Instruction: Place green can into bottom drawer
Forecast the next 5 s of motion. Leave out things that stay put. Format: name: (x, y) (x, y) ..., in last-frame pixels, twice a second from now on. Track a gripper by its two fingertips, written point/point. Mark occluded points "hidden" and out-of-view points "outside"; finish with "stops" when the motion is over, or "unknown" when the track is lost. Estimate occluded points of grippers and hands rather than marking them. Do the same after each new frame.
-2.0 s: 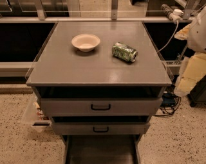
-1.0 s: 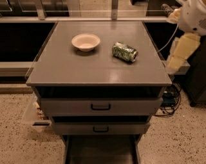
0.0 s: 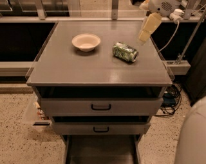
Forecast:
green can: (125, 52) (125, 52) (125, 52) (125, 52) (124, 53) (125, 60) (125, 60) (126, 59) (130, 55) (134, 52) (146, 53)
robot gripper: (141, 43)/(140, 7) (134, 47)/(137, 17) (131, 55)/(135, 30) (127, 63)/(131, 39) (122, 67)/(125, 45) (121, 64)/(123, 54) (121, 63)/(122, 54) (122, 62)/(124, 53) (126, 58)/(128, 49) (131, 55)/(132, 46) (141, 56)/(142, 45)

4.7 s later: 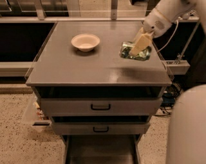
green can: (136, 51) (151, 54) (157, 61) (152, 70) (145, 92) (143, 113) (142, 122) (140, 131) (134, 139) (132, 141) (131, 143)
robot gripper: (132, 54)/(133, 45) (146, 57)/(147, 45) (150, 64)/(152, 51) (146, 74)/(148, 59) (140, 95)/(143, 82) (138, 114)/(142, 105) (137, 122)/(141, 113) (135, 131)/(139, 123) (129, 139)/(134, 132) (128, 140)/(133, 134) (127, 142)/(132, 137)

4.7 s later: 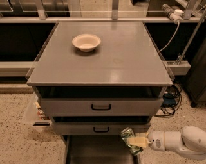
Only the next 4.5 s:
green can: (132, 142) (131, 144) (130, 147) (129, 149) (127, 150) (124, 152) (122, 153) (120, 154) stops
robot gripper: (128, 141)/(132, 135) (127, 143)/(131, 138) (127, 145)/(130, 142) (126, 147)/(129, 144) (124, 148)/(127, 146) (121, 149)/(124, 147) (119, 151)/(122, 148) (117, 152)/(120, 149) stops

